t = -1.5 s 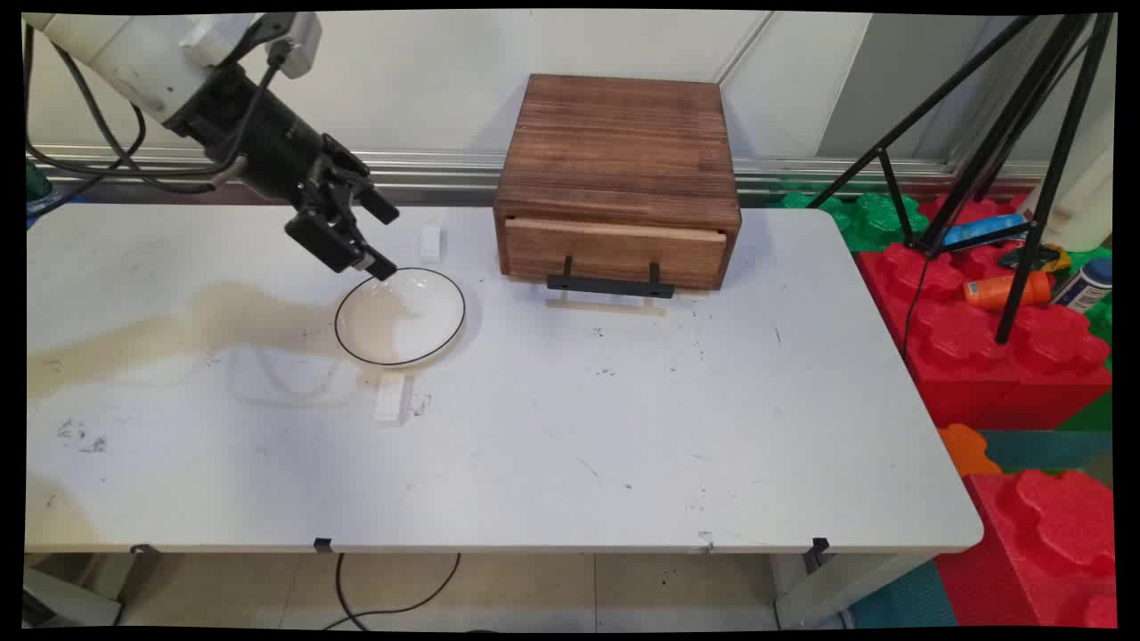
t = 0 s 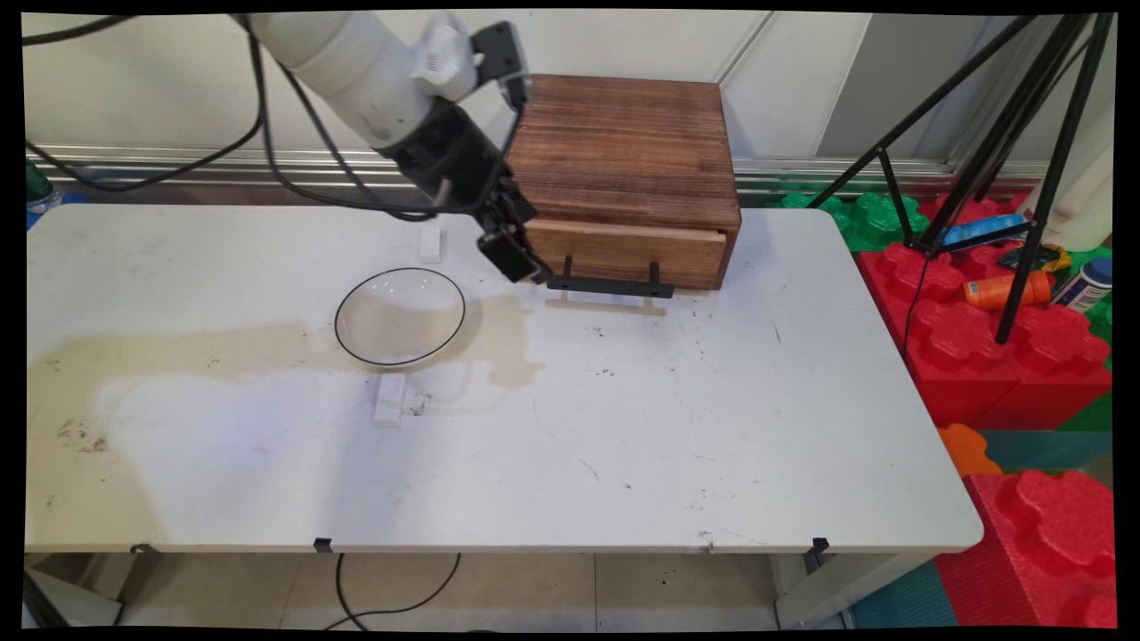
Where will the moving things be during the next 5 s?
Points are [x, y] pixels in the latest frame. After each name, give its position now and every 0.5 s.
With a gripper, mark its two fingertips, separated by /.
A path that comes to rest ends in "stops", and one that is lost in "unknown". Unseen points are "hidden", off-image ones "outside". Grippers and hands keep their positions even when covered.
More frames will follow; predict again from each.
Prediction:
wooden drawer with black handle: [616, 217] [616, 217] [616, 217] [616, 217] [616, 217] [616, 226] [616, 235] [616, 254] [615, 274] [615, 293] [615, 310]
metal knife: hidden hidden hidden hidden hidden hidden hidden hidden [606, 247] [606, 261] [606, 280]
metal fork: hidden hidden hidden hidden hidden hidden hidden [627, 255] [627, 275] [626, 296] [625, 317]
black robot gripper: [543, 280]/[533, 223] [563, 296]/[554, 241] [583, 307]/[574, 253] [601, 318]/[593, 265] [607, 334]/[598, 279] [605, 353]/[597, 294] [602, 371]/[595, 310] [592, 401]/[588, 336] [579, 436]/[577, 366] [568, 468]/[567, 395] [558, 499]/[558, 423]

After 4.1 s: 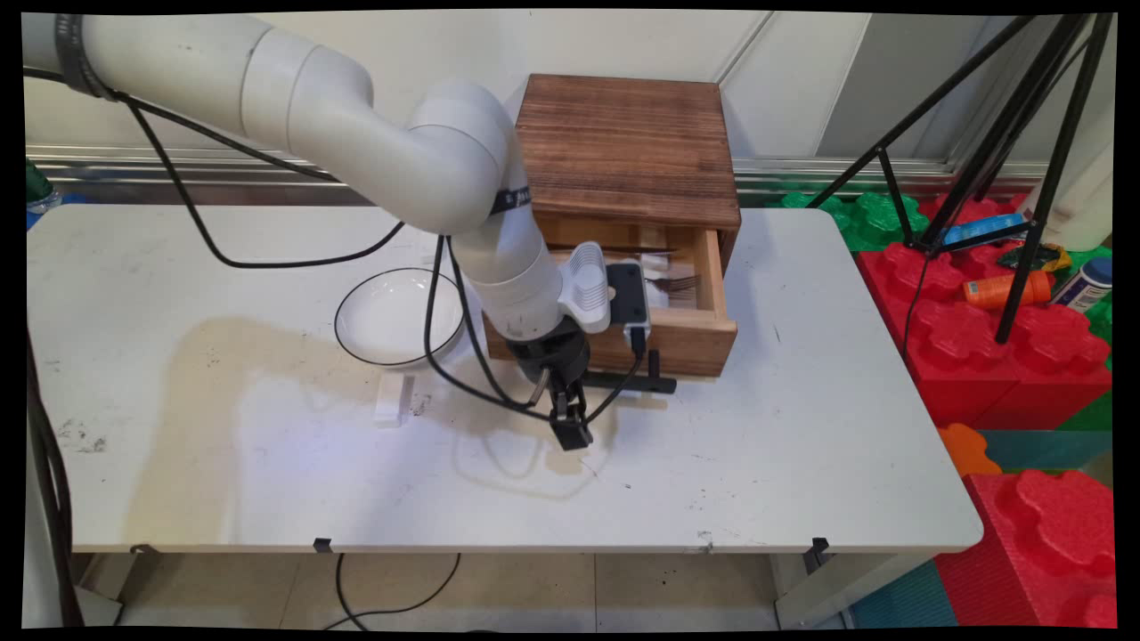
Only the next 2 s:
wooden drawer with black handle: [615, 280] [615, 297] [615, 315] [615, 327] [615, 336]
metal knife: [606, 247] [606, 266] [606, 285] [603, 296] [602, 305]
metal fork: [627, 281] [626, 302] [625, 322] [624, 336] [623, 345]
black robot gripper: [575, 445]/[574, 374] [566, 476]/[565, 402] [556, 507]/[556, 431] [548, 528]/[549, 448] [541, 542]/[544, 462]

